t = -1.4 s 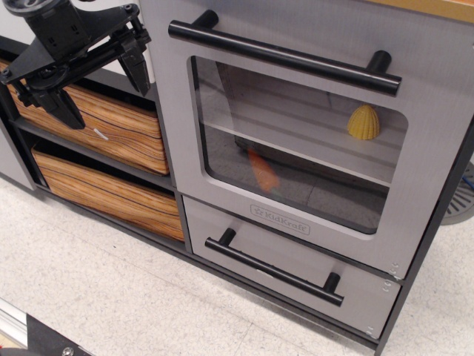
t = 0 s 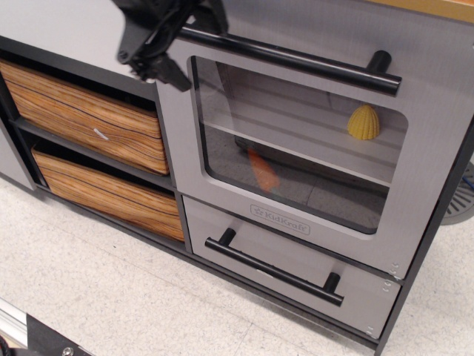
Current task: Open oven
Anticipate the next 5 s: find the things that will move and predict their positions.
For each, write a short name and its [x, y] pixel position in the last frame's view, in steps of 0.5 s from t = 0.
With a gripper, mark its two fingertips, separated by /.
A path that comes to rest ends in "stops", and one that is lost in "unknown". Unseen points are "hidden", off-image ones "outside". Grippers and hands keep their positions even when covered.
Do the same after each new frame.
gray oven door with window and black handle: [298, 119] [298, 119] [294, 121] [284, 127] [278, 130] [278, 129] [278, 129] [278, 129] [276, 132] [273, 135] [266, 149]
black robot gripper: [187, 90]/[222, 34] [207, 93]/[239, 42] [209, 105]/[243, 52] [187, 124]/[227, 69] [158, 111]/[206, 55] [105, 124]/[160, 74] [40, 185]/[102, 145] [14, 156]/[65, 118] [28, 147]/[80, 112] [52, 143]/[108, 111] [30, 163]/[95, 135]

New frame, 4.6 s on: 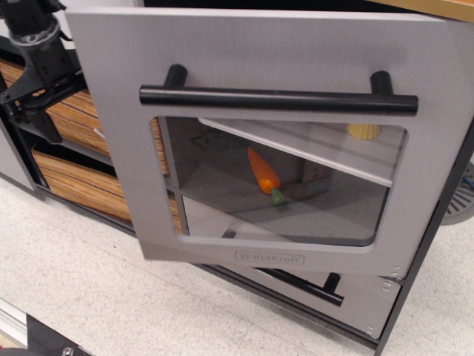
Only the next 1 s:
gray oven door with window and black handle: [273, 136] [264, 152] [259, 171]
black robot gripper: [57, 142]/[114, 111] [28, 170]/[94, 142] [87, 186]/[157, 157]

